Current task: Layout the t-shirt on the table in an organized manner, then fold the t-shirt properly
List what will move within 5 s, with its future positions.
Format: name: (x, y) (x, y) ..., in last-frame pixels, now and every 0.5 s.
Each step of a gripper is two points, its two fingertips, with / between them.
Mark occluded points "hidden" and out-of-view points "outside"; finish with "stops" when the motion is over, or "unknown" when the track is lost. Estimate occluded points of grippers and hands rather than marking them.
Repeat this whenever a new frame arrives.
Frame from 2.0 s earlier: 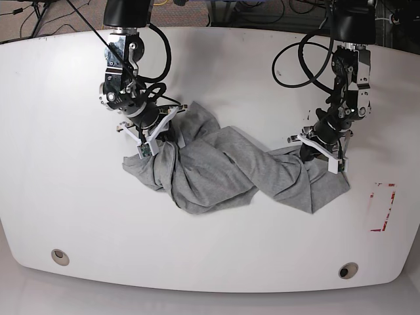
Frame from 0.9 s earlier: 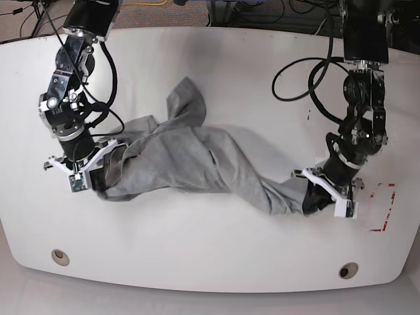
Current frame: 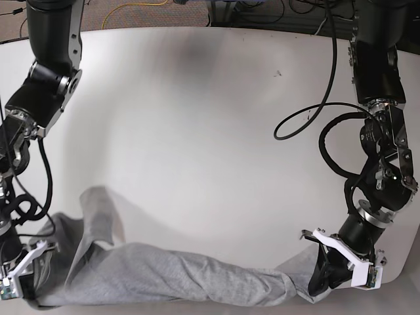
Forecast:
grey t-shirt: (157, 269) (171, 285) (177, 208) (191, 157) (195, 150) (198, 143) (200, 139) stops
robot's left gripper: (320, 295)/(319, 295) (336, 309)/(335, 309) (335, 240)/(334, 240) (322, 163)/(321, 163) (335, 139)/(334, 138) (341, 136)/(340, 136) (343, 132)/(342, 132) (352, 126)/(329, 122) (336, 131)/(313, 117) (343, 188)/(318, 179) (302, 199)/(281, 192)
robot's right gripper: (31, 295)/(28, 295) (16, 305)/(14, 305) (45, 215)/(43, 215) (99, 142)/(98, 142) (108, 116)/(106, 117) (109, 108)/(107, 108) (109, 104)/(108, 104) (109, 105)/(108, 105) (114, 108)/(112, 108) (115, 114)/(113, 114) (114, 120)/(112, 121)

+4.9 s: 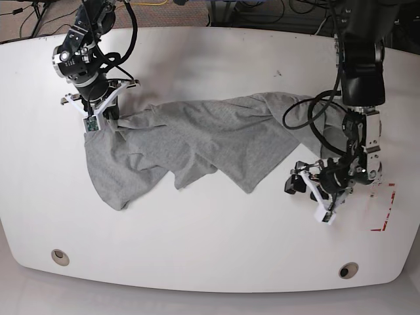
grey t-shirt: (202, 138) (203, 138) (203, 138) (211, 142) (218, 147) (224, 180) (212, 229) (208, 257) (212, 270) (219, 267) (220, 274)
robot's left gripper: (314, 200)/(292, 193) (273, 189)/(252, 182) (253, 185)/(235, 177) (243, 178)/(243, 178) (267, 200)/(267, 200) (289, 242)/(288, 241) (320, 298)/(319, 297) outside outside outside outside
robot's right gripper: (115, 120)/(113, 120) (113, 124)/(112, 124) (113, 124)/(112, 124) (113, 130)/(111, 130) (109, 142)/(107, 143) (95, 180)/(93, 180) (78, 243)/(76, 243) (49, 306)/(47, 306) outside outside outside

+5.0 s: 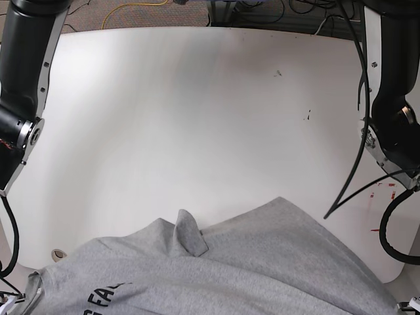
grey t-shirt: (220, 274) (217, 277) (221, 239) (225, 202) (230, 164) (231, 158) (236, 144) (240, 138) (240, 138) (241, 135) (242, 133)
robot's left gripper: outside outside (380, 283)/(379, 283) (382, 205)/(381, 205) (396, 160)/(395, 160) (401, 145)/(400, 145) (405, 138)/(404, 137) (414, 138)/(413, 138) (413, 137)/(413, 137) (412, 132)/(411, 132) (412, 128)/(411, 128)
robot's right gripper: outside outside (42, 251)/(40, 251) (67, 173)/(65, 173) (88, 127)/(86, 128) (101, 102)/(99, 103) (90, 94)/(89, 94) (84, 92)/(82, 92) (85, 91)/(83, 91) (88, 84)/(86, 85) (102, 75)/(87, 78)

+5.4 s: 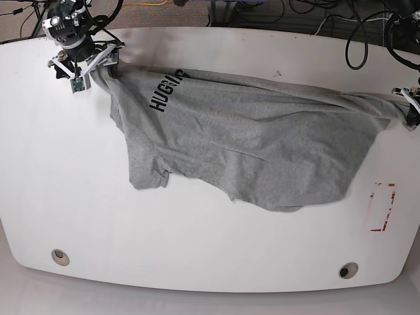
grey t-shirt: (243, 131) (243, 131) (243, 131) (243, 131) (243, 131) (237, 137) (240, 150) (256, 146) (259, 145) (259, 137) (261, 132)
robot's left gripper: (412, 128)/(411, 127) (412, 128)/(411, 127) (412, 128)/(411, 128) (412, 128)/(411, 128) (411, 128)/(411, 128) (411, 128)/(411, 128) (406, 128)/(406, 128) (403, 126)/(402, 126) (418, 125)/(417, 125) (419, 111)/(419, 111) outside/(401, 111)
robot's right gripper: (111, 80)/(84, 84) (111, 120)/(84, 123) (120, 149)/(96, 149) (144, 150)/(122, 150) (149, 150)/(140, 151) (130, 160)/(128, 160) (120, 184)/(117, 185) (127, 161)/(125, 162) (131, 158)/(129, 159) (130, 152)/(128, 153) (136, 145)/(134, 146)

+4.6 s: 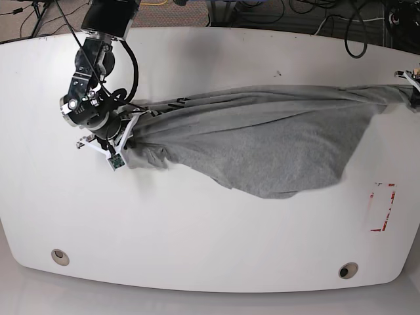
grey t-shirt: (259, 135) (261, 131) (261, 131) (261, 131) (261, 131) (261, 131) (260, 133) (248, 179) (234, 235) (220, 292) (220, 255)
robot's left gripper: (418, 110)/(416, 110) (418, 122)/(399, 116) (407, 169)/(387, 164) (364, 187)/(347, 184) (346, 178)/(330, 176) (324, 179)/(316, 178) (321, 182)/(320, 182) (348, 224)/(347, 223) (365, 288)/(364, 287) outside outside
robot's right gripper: (131, 148)/(129, 149) (136, 145)/(133, 145) (136, 146)/(134, 147) (137, 148)/(135, 149) (135, 149)/(133, 150) (135, 149)/(133, 150) (133, 152)/(131, 153) (110, 194)/(107, 195) (87, 255)/(84, 256) outside (62, 293)/(59, 294)

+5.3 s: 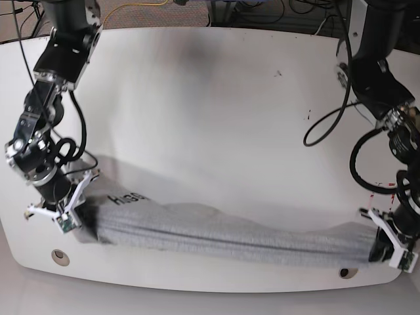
grey t-shirt: (220, 233) (230, 174) (230, 156) (235, 144) (240, 140) (244, 137) (246, 135) stops
robot's left gripper: (380, 271)/(379, 271) (382, 179)/(381, 179) (383, 143)/(381, 142) (387, 126)/(385, 126) (393, 121)/(388, 120) (398, 121)/(394, 119) (399, 122)/(394, 121) (404, 124)/(388, 120) (408, 135)/(392, 131) (415, 143)/(399, 139) outside/(407, 142)
robot's right gripper: (78, 233)/(75, 235) (117, 148)/(115, 149) (132, 111)/(130, 112) (145, 88)/(128, 94) (154, 81)/(127, 90) (136, 94)/(109, 100) (132, 115)/(105, 121) (141, 145)/(116, 150) (155, 146)/(131, 150) (168, 153)/(145, 155) (163, 152)/(162, 152)

